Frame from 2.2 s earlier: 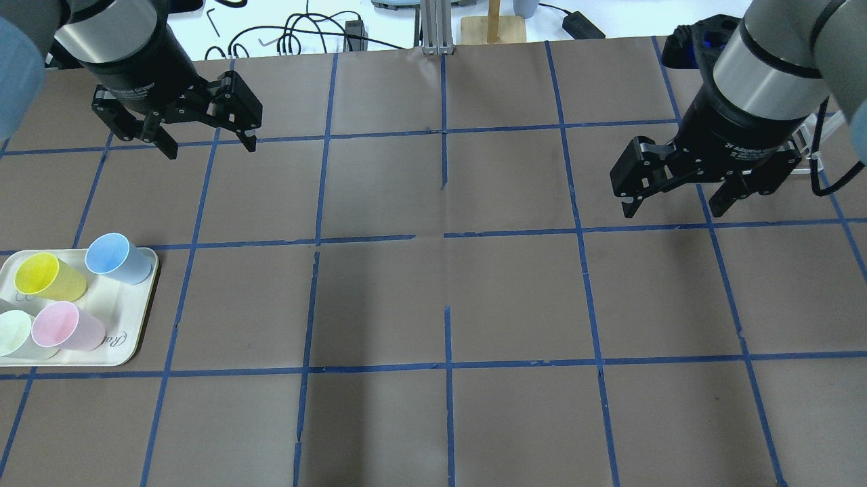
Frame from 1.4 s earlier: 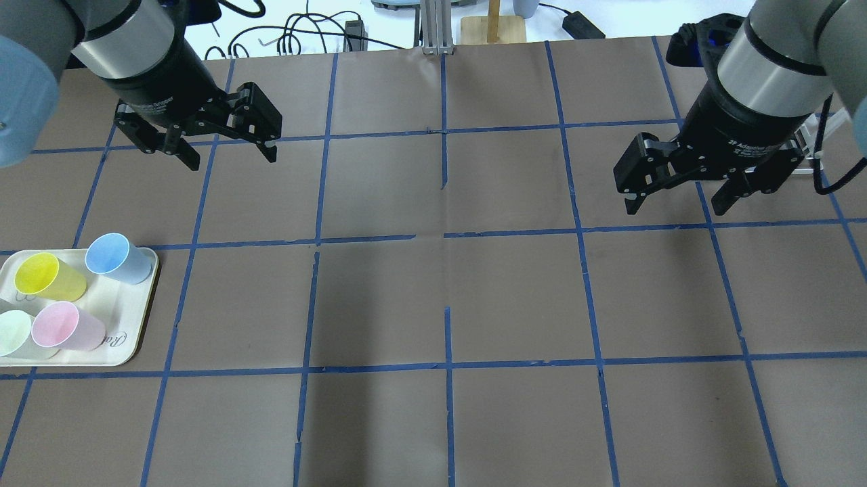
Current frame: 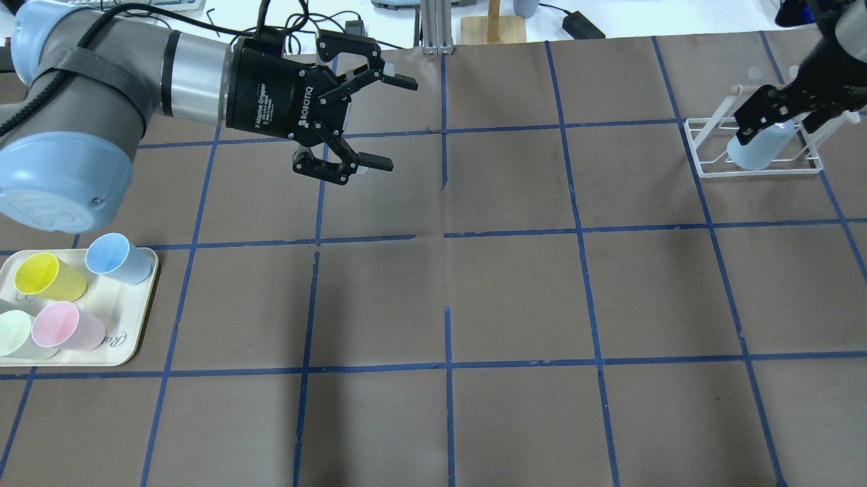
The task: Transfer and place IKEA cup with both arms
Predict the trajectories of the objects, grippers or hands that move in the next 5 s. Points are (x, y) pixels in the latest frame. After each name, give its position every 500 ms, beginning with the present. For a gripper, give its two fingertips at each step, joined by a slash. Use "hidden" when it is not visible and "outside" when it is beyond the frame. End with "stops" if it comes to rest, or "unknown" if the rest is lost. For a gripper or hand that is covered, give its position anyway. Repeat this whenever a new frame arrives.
light blue plastic cup: (761, 143) (761, 143) (761, 143) (761, 143) (761, 143) (760, 143) (758, 144) (759, 144) (772, 139) (795, 127) (768, 128)
robot's left gripper: (394, 166)/(417, 92) (393, 151)/(411, 73) (400, 138)/(414, 56) (417, 140)/(417, 61) (421, 121)/(407, 49) (419, 114)/(400, 41) (424, 103)/(402, 30) (432, 119)/(419, 55) (437, 134)/(426, 70) (438, 137)/(427, 71) (437, 152)/(428, 88)
robot's right gripper: (747, 144)/(811, 134) (750, 138)/(806, 125) (753, 135)/(808, 122) (750, 132)/(803, 121) (745, 137)/(797, 127) (745, 141)/(795, 132) (749, 142)/(790, 134) (753, 142)/(789, 135) (767, 137)/(805, 128) (793, 122)/(836, 111) (771, 120)/(811, 111)

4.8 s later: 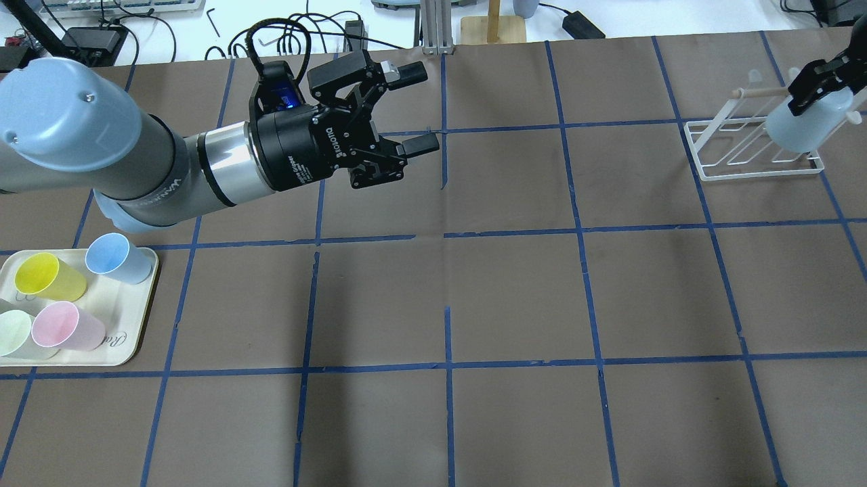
light blue plastic cup: (807, 119) (725, 132) (662, 105) (641, 65) (589, 84) (540, 103) (516, 118) (490, 127) (476, 132) (462, 136) (452, 139)
robot's left gripper: (438, 140)/(427, 74) (434, 161)/(426, 98) (434, 162)/(426, 99) (433, 158)/(426, 97) (434, 153)/(426, 93) (437, 149)/(428, 89) (438, 147)/(430, 87) (439, 145)/(431, 86) (439, 142)/(430, 83) (442, 139)/(435, 85) (449, 122)/(447, 100)
robot's right gripper: (799, 115)/(843, 103) (716, 126)/(748, 128) (672, 74)/(680, 112) (667, 34)/(658, 91) (607, 62)/(599, 121) (556, 73)/(551, 133) (530, 90)/(528, 148) (503, 100)/(503, 157) (480, 109)/(482, 166) (464, 113)/(466, 170) (462, 111)/(464, 168)

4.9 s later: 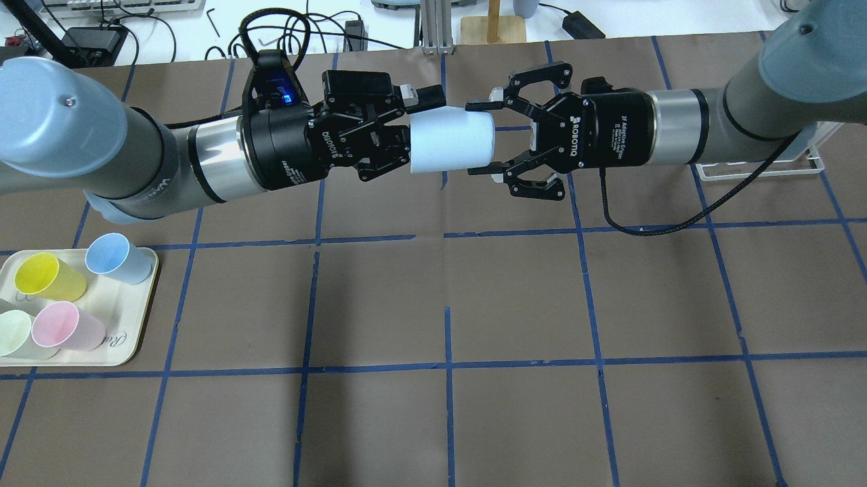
light blue plastic cup: (451, 139) (458, 135) (469, 127) (466, 123) (447, 111) (373, 125) (265, 182) (169, 225) (51, 214) (1, 216) hidden
robot's left gripper: (447, 128)/(444, 95) (449, 117)/(448, 103) (449, 112)/(449, 107) (448, 109)/(448, 108) (430, 91)/(430, 89) (339, 99)/(338, 97) (259, 172)/(259, 171) (172, 220)/(173, 220) (54, 210)/(56, 210) outside outside
robot's right gripper: (462, 111)/(464, 168) (462, 107)/(464, 165) (473, 88)/(474, 170) (510, 48)/(508, 134) (575, 54)/(578, 137) (607, 126)/(644, 187) (684, 178)/(755, 219) (689, 188)/(775, 210) (642, 207)/(724, 220) (626, 223)/(708, 236) (628, 232)/(710, 241)

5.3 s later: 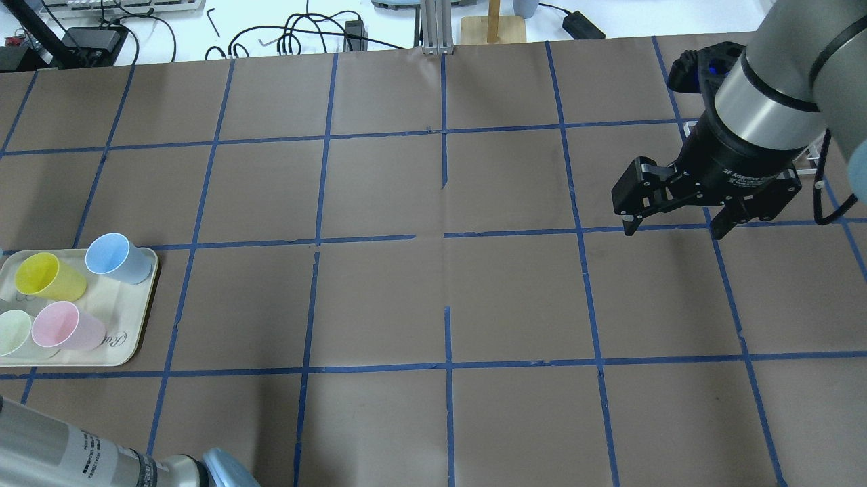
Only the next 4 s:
robot's left gripper: outside outside outside outside (26, 176)/(54, 185) (177, 129)/(220, 134) (210, 171)/(266, 171) (179, 160)/(251, 154) (174, 149)/(248, 143)

